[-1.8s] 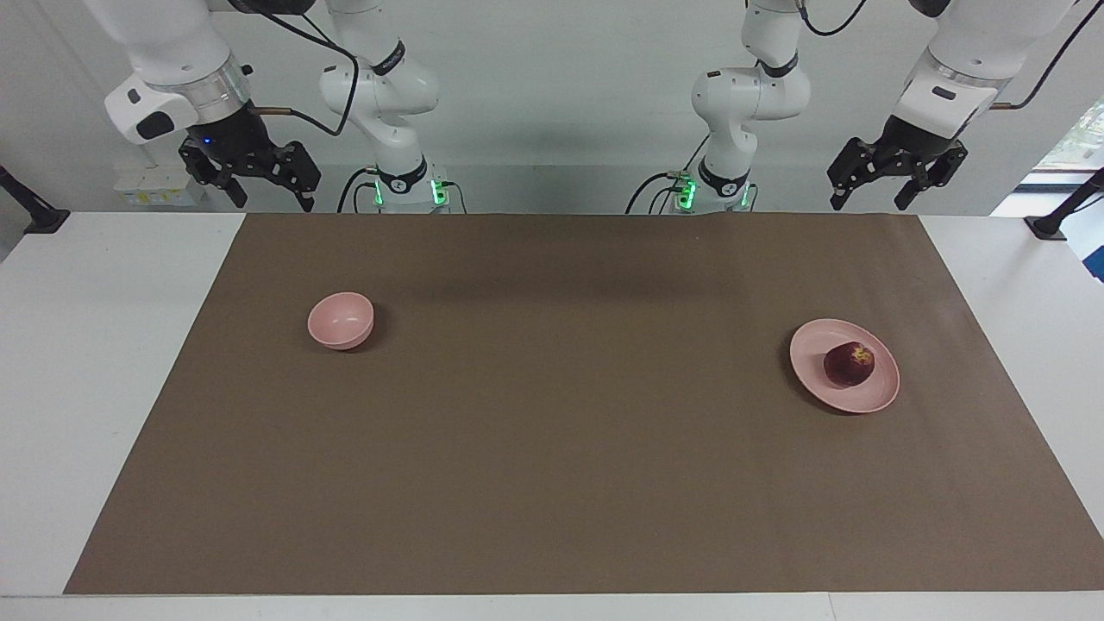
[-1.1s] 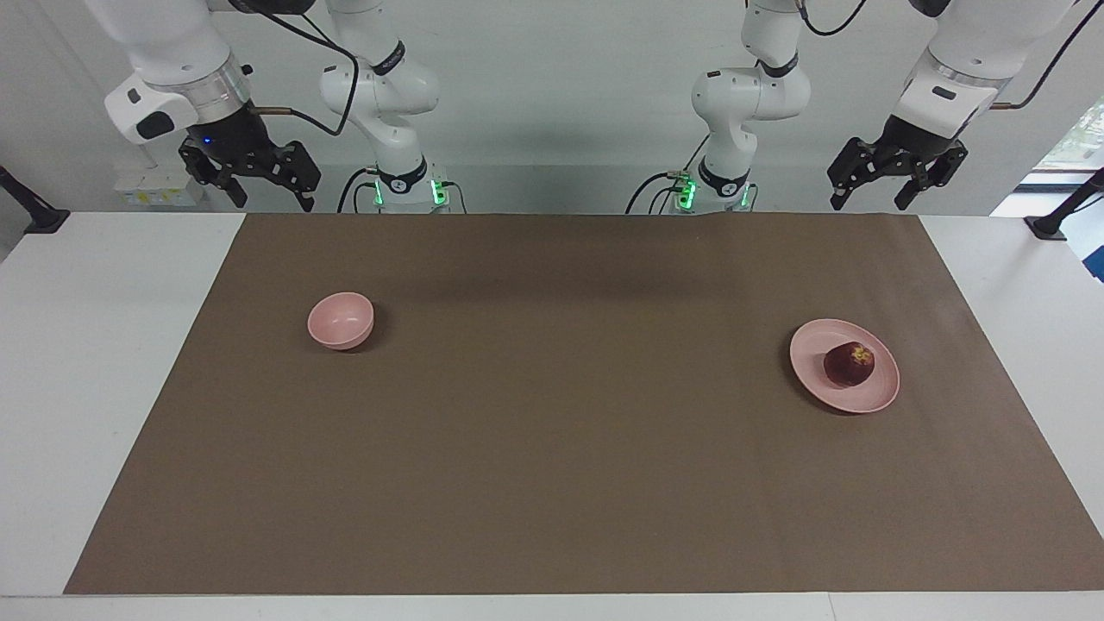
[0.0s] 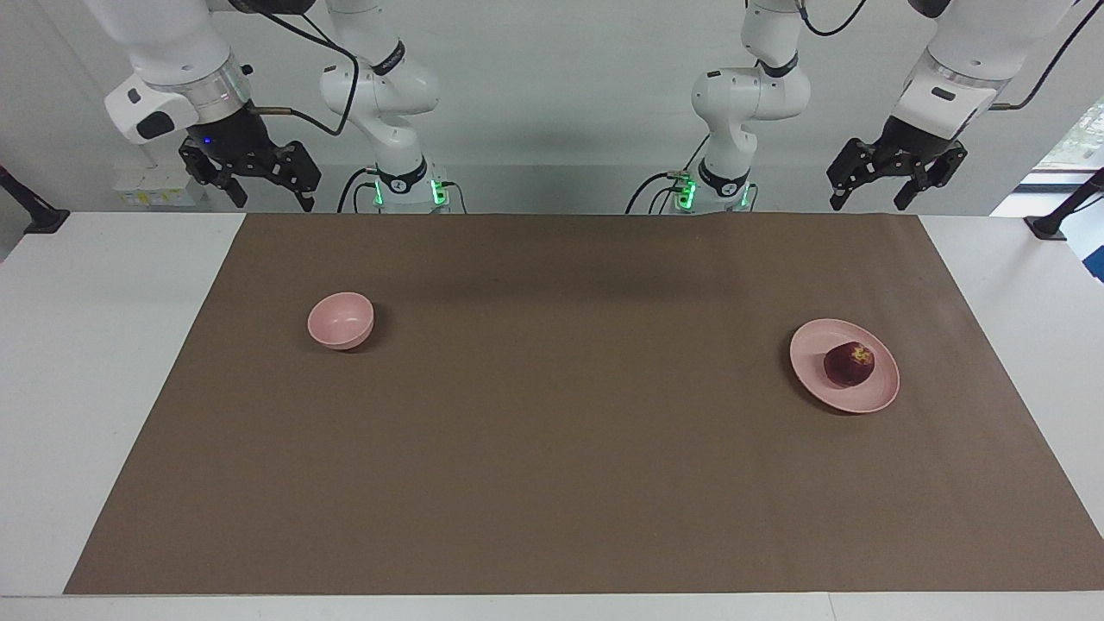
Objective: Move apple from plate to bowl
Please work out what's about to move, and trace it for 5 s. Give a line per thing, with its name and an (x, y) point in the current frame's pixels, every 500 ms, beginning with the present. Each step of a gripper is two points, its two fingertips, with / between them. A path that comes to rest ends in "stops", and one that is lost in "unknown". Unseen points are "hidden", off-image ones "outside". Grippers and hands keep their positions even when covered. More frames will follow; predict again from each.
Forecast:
robot's left gripper: (838, 205)/(898, 204) (838, 204)/(898, 203) (837, 204)/(897, 203) (838, 204)/(897, 203) (840, 214)/(897, 212) (877, 272)/(930, 267) (873, 321)/(921, 315) (841, 369)/(885, 363) (833, 369)/(876, 364) (829, 369)/(872, 363) (833, 370)/(865, 365)

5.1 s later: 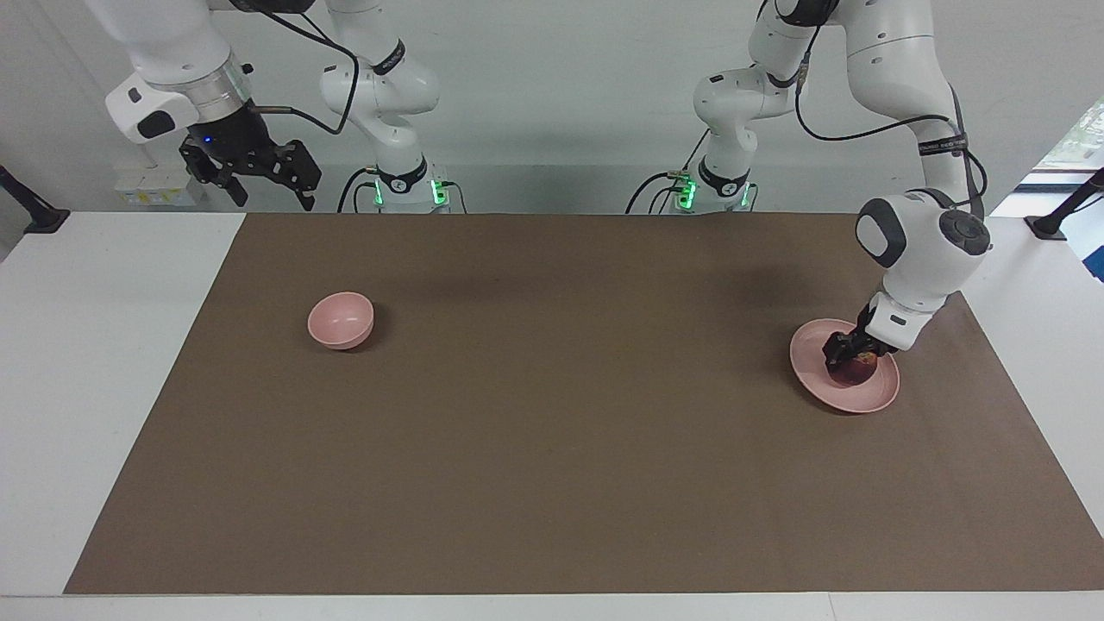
red apple: (852, 364) (850, 364) (854, 356) (858, 333) (840, 299) (793, 270) (732, 246) (671, 223) (650, 215) (626, 207) (620, 202)
robot's left gripper: (832, 370)/(865, 365) (830, 370)/(862, 366) (835, 363)/(866, 359) (842, 337)/(869, 336) (824, 300)/(843, 306) (795, 260)/(800, 277) (737, 216)/(735, 242) (658, 208)/(664, 236) (636, 200)/(644, 228) (611, 191)/(622, 220) (603, 185)/(614, 213)
robot's right gripper: (245, 201)/(307, 206) (245, 201)/(307, 206) (245, 201)/(307, 205) (244, 201)/(307, 205) (244, 208)/(306, 213) (327, 210)/(380, 205) (414, 201)/(455, 206) (486, 200)/(516, 221) (536, 189)/(552, 225) (583, 198)/(598, 235) (598, 191)/(609, 232)

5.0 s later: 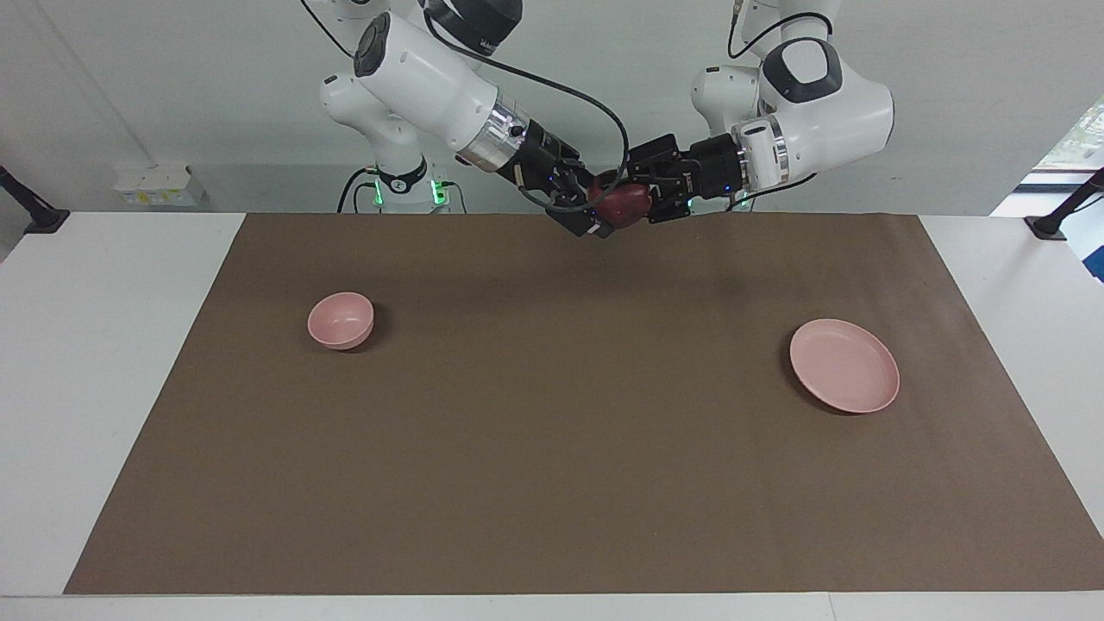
red apple: (619, 202) (619, 201) (616, 197) (611, 195) (577, 216) (502, 228) (421, 239) (362, 250) (323, 268) (320, 295) (324, 306)
robot's left gripper: (603, 185)/(614, 213) (602, 185)/(613, 213) (597, 183)/(608, 212) (603, 173)/(617, 211) (639, 182)/(654, 216) (682, 209)/(720, 223) (762, 236)/(808, 235) (810, 227)/(867, 225) (814, 226)/(871, 224) (838, 212)/(895, 209) (839, 203)/(897, 201)
robot's right gripper: (598, 191)/(609, 231) (605, 187)/(614, 228) (615, 187)/(624, 221) (609, 193)/(618, 224) (573, 213)/(590, 236) (493, 228)/(523, 238) (407, 243)/(447, 242) (341, 252)/(387, 251) (303, 273)/(347, 276) (302, 304)/(341, 307) (309, 311)/(346, 315)

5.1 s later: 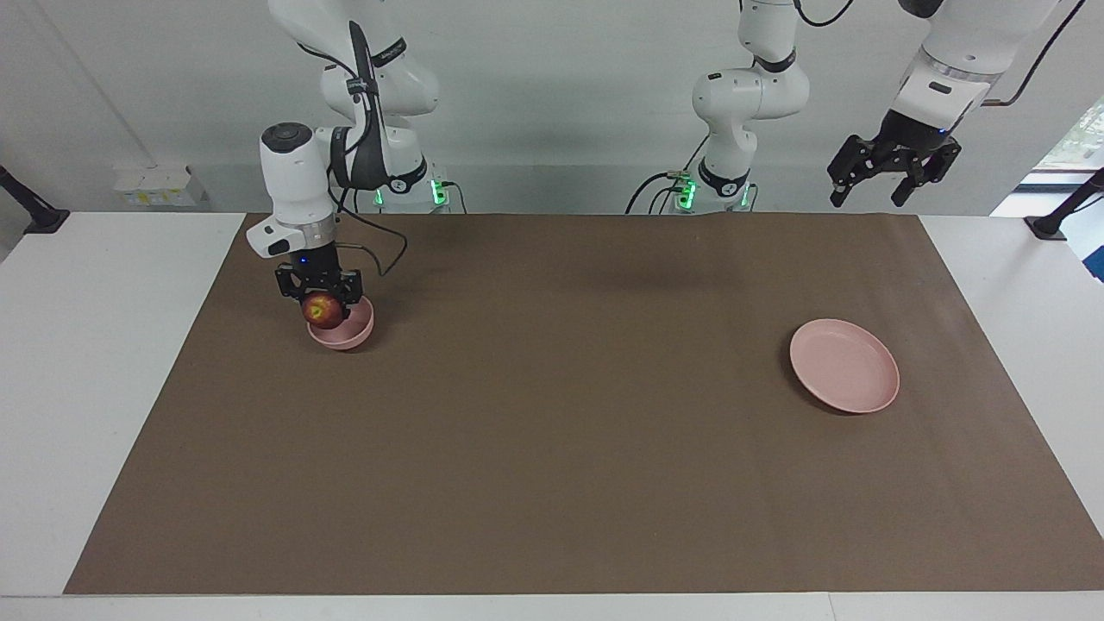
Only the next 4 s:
red apple: (324, 307) (335, 313) (345, 320) stops
robot's right gripper: (309, 313)/(345, 317) (310, 316)/(349, 320) (290, 300)/(340, 306) (263, 275)/(318, 284) (245, 244)/(304, 252) (244, 219)/(306, 227) (241, 229)/(304, 237) (251, 230)/(313, 236) (250, 231)/(312, 236)

